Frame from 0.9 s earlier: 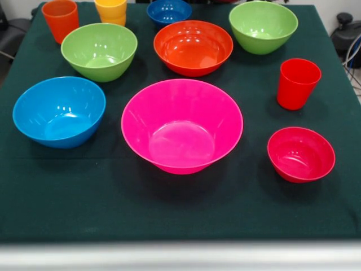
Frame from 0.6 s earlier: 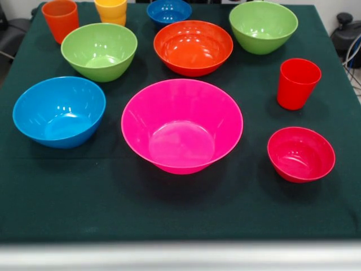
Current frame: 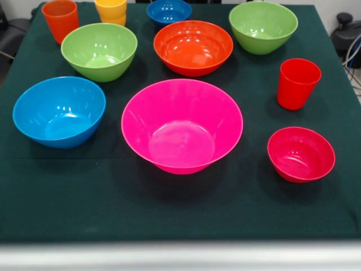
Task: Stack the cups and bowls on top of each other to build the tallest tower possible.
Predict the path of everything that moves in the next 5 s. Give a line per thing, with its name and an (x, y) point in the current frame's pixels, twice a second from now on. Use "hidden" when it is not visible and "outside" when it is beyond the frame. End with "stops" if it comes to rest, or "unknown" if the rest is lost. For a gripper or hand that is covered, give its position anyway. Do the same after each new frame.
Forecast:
light green bowl: (263, 28) (264, 28) (264, 29) (267, 31) (267, 32) stops
small dark blue bowl: (169, 15) (169, 15) (169, 15) (169, 15) (167, 15) (165, 15) (164, 15) (163, 15) (159, 15) stops
shallow orange bowl: (193, 49) (193, 49) (193, 49) (193, 49) (193, 49) (193, 49) (193, 50) (191, 51) (189, 55) stops

